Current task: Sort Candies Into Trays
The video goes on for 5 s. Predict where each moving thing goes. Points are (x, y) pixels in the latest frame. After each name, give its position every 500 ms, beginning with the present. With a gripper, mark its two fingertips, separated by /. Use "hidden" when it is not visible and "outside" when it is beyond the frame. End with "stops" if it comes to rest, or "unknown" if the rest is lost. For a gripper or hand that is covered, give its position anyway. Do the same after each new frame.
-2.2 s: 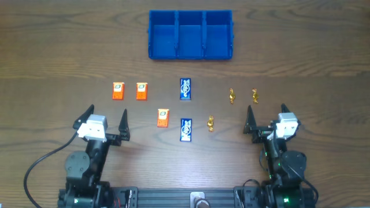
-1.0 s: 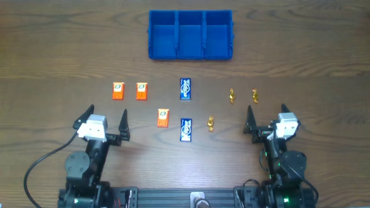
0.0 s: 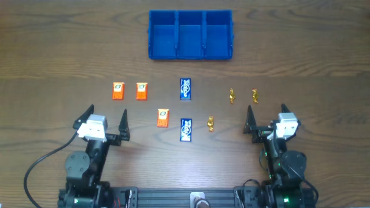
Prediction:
robot's left gripper: (95, 105)/(126, 110) (94, 106)/(125, 111) (90, 84)/(121, 86) (103, 91)/(129, 92) (104, 92)/(128, 94) (111, 92)/(125, 94) (114, 92)/(123, 92) (116, 66)/(125, 66) (145, 17)/(155, 17) (161, 29)/(170, 29) (156, 30)/(165, 30)

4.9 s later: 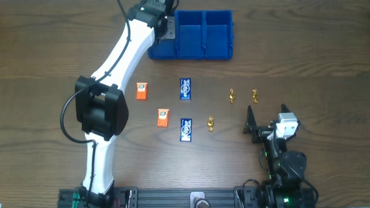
robot's left gripper: (157, 30)/(166, 30) (152, 29)/(169, 29) (143, 31)/(167, 31) (133, 83)/(158, 84) (133, 92)/(156, 91) (133, 93)/(153, 91) (132, 92)/(151, 92) (134, 91)/(150, 92) (139, 91)/(147, 91) (158, 34)/(168, 34) (162, 28)/(172, 28)

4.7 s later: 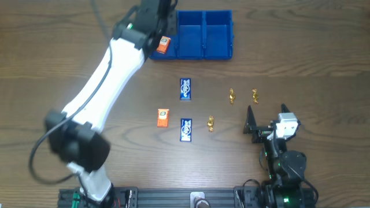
robot's left gripper: (158, 13)/(169, 13) (158, 28)/(167, 28) (154, 27)/(163, 27) (149, 27)/(171, 27) (152, 42)/(180, 44) (149, 115)/(172, 116) (153, 118)/(174, 118) (155, 118)/(174, 119) (161, 117)/(170, 118) (158, 110)/(167, 111) (149, 20)/(160, 20)

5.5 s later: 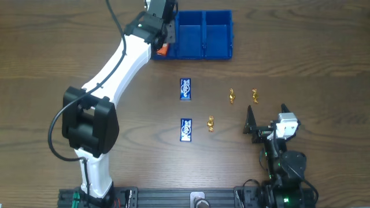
robot's left gripper: (157, 29)/(166, 28) (156, 28)/(166, 28) (156, 29)/(165, 29) (151, 27)/(169, 28) outside (52, 61)/(91, 57) (65, 99)/(98, 95) (80, 104)/(111, 103) (88, 107)/(118, 107) stops

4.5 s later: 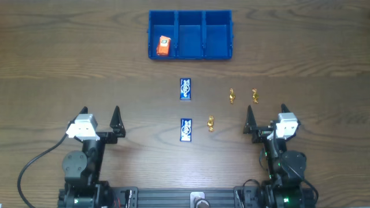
robot's right gripper: (250, 106)/(281, 104) (248, 107)/(279, 103) (235, 105)/(264, 94) (205, 101)/(229, 94) (181, 132)/(207, 127) (176, 137)/(203, 133) (177, 128)/(203, 126) (175, 129)/(201, 126) (178, 128)/(197, 127) (183, 127)/(191, 127) (178, 88)/(188, 88)

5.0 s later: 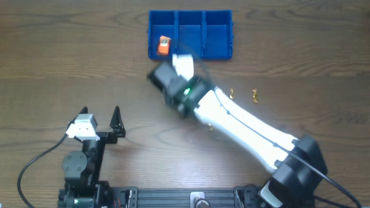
robot's right gripper: (178, 88)/(188, 88) (181, 22)/(191, 22) (184, 23)/(193, 23) (182, 20)/(199, 20) (181, 36)/(201, 34) (175, 78)/(193, 76) (175, 88)/(193, 88) (179, 94)/(196, 94) (180, 94)/(193, 94) (182, 94)/(190, 94) (186, 47)/(195, 47)

